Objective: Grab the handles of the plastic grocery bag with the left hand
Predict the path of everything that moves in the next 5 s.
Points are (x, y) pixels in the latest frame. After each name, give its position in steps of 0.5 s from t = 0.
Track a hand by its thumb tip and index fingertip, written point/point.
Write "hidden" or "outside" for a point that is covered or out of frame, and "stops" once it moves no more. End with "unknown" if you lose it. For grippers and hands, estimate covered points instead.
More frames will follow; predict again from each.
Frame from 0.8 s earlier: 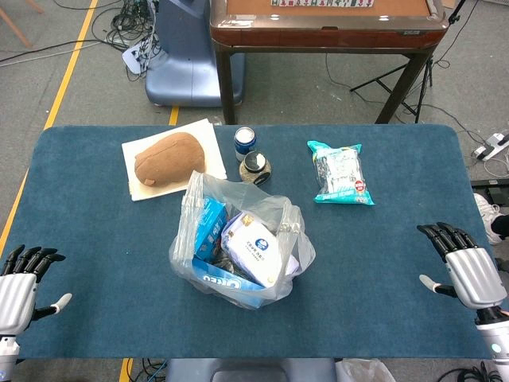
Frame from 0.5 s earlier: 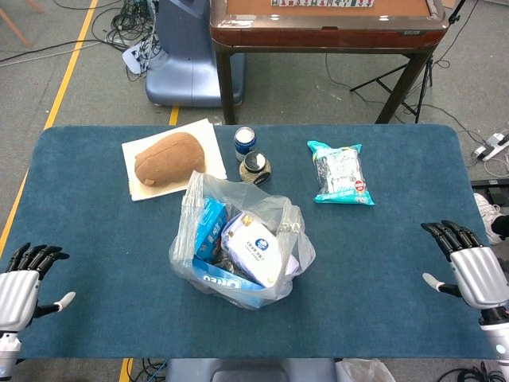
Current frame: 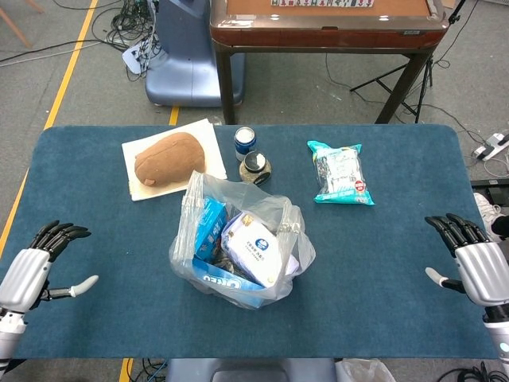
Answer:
translucent plastic grocery bag with groceries: (241, 243) (241, 243) (241, 243) (242, 244) (244, 245) (243, 246) (241, 247) (247, 253) (250, 254) stops
left robot hand: (98, 277)/(91, 233) (124, 267)/(148, 225) (158, 270)/(187, 230) (188, 272)/(220, 234) (216, 281)/(246, 245) (239, 288)/(267, 257) (254, 287)/(286, 268) (262, 275)/(303, 273) (266, 258)/(312, 260) (281, 253)/(313, 260) (293, 266)/(313, 268)
right robot hand: (426, 269)/(425, 218) (425, 271)/(425, 220) (427, 271)/(426, 221) (429, 273)/(429, 222) (433, 274)/(433, 224) (434, 275)/(435, 224) stops

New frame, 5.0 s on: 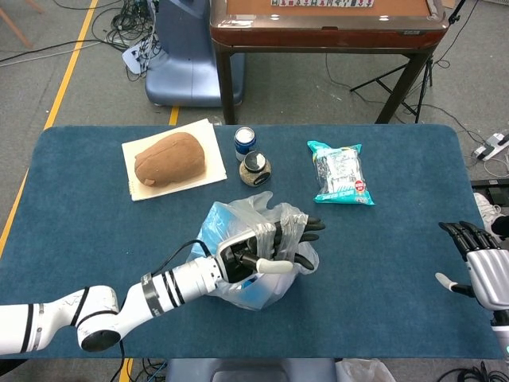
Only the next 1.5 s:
left robot hand: (293, 266)/(313, 268) (294, 260)/(271, 275) (297, 259)/(250, 276) (295, 250)/(244, 269)

